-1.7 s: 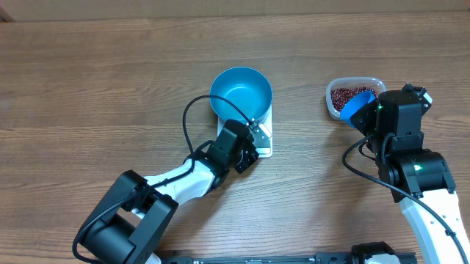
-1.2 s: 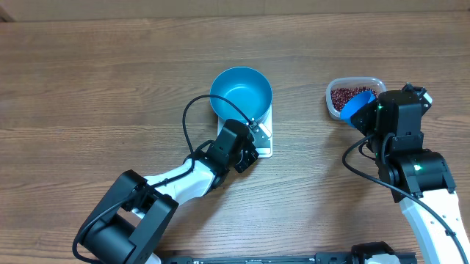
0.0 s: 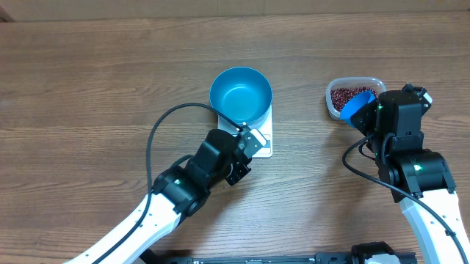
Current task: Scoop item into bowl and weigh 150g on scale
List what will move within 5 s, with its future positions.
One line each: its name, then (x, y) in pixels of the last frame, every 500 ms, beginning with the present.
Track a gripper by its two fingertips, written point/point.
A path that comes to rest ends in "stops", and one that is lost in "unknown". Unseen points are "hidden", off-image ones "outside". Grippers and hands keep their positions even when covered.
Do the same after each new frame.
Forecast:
robot's left gripper: (243, 142)/(249, 150) (220, 134)/(249, 163) (193, 129)/(229, 157) (178, 120)/(215, 144) (185, 122)/(217, 145) (184, 118)/(217, 141) (189, 117)/(221, 141) (188, 118)/(221, 142) (194, 110)/(227, 135) (200, 115)/(231, 141) (200, 115)/(231, 141)

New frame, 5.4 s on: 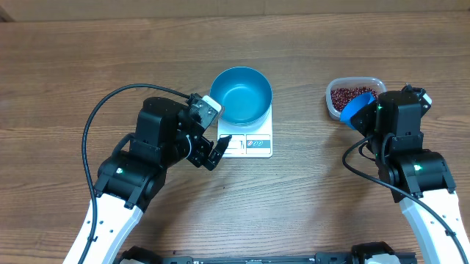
blue scoop: (359, 111) (359, 111) (359, 111) (359, 104) (359, 98) (362, 99) (377, 92) (372, 95) (369, 99) stops
robot's right gripper: (370, 110)/(370, 110) (370, 110)/(370, 110) (370, 110)/(370, 110) (370, 110)/(370, 110) (366, 103)/(366, 103) (371, 81)/(371, 81) (379, 71)/(379, 71) (371, 75)/(371, 75) (367, 82)/(367, 82) (364, 86)/(364, 86) (360, 88)/(360, 88)

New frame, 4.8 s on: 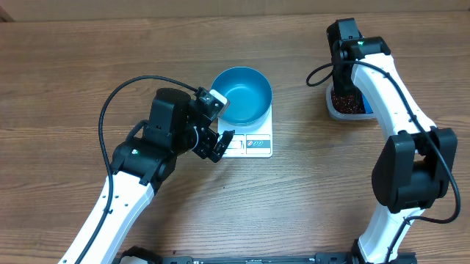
blue scoop: (367, 101) (366, 101) (365, 101) (363, 101) (361, 101) (357, 100) stops
robot's right gripper: (363, 87)/(363, 87) (359, 88)/(360, 88) (355, 88)/(355, 88) (352, 89)/(352, 89) (347, 91)/(347, 91) (343, 92)/(343, 92) (338, 91)/(338, 91) (344, 90)/(344, 90) (345, 91)/(345, 91) (354, 90)/(354, 90) (359, 91)/(359, 91)

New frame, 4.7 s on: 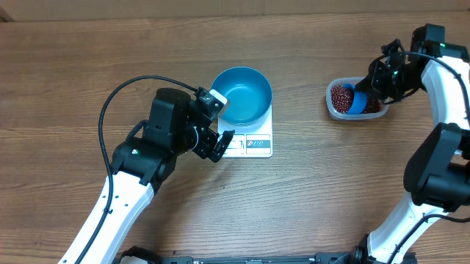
robot's right gripper: (357, 91)/(357, 91) (360, 92)/(360, 92) (362, 91)/(362, 91) (367, 94)/(367, 94) (369, 95)/(369, 95) (372, 96)/(373, 96) stops

